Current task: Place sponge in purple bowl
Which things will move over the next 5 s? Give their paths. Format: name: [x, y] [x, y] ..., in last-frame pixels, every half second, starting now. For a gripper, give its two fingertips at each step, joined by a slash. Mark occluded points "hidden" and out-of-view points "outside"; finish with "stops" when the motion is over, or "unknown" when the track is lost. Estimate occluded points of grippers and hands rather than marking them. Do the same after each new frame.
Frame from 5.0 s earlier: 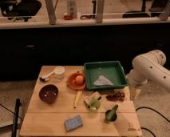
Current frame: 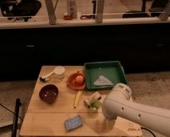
robot gripper: [109, 130]/[109, 117] [107, 130]/[107, 117] [104, 130]/[105, 117] [102, 130]/[102, 117] [100, 131]/[100, 117] [97, 131]/[97, 117] [95, 131]/[95, 117] [92, 132]/[92, 117] [90, 132]/[90, 116] [87, 132]/[87, 116] [85, 132]/[85, 116]

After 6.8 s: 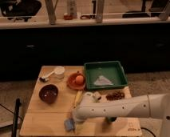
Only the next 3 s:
blue sponge: [74, 123] [74, 122] [73, 121] [73, 121] [73, 120] [73, 119] [73, 118]
robot gripper: [77, 134]/[74, 117] [77, 132]/[74, 117] [77, 130]/[74, 116] [77, 129]/[74, 115] [77, 127]/[74, 115] [76, 126]/[74, 114] [76, 124]/[74, 114]

